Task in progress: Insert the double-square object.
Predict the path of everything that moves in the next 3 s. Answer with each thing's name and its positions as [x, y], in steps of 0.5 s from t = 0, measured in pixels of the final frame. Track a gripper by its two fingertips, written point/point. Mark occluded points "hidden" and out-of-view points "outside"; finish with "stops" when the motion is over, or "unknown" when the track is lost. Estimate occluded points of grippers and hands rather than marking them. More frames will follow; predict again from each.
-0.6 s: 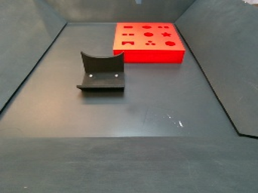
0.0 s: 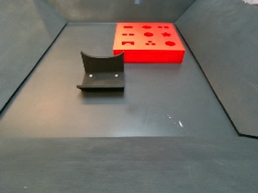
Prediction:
blue-grey double-square peg: [138, 1] [135, 2] [132, 4] [132, 9] [131, 12] [129, 13] [131, 24]
robot gripper: outside outside outside outside [131, 1]/[131, 0] [128, 1]/[128, 0] [130, 17]/[130, 15]

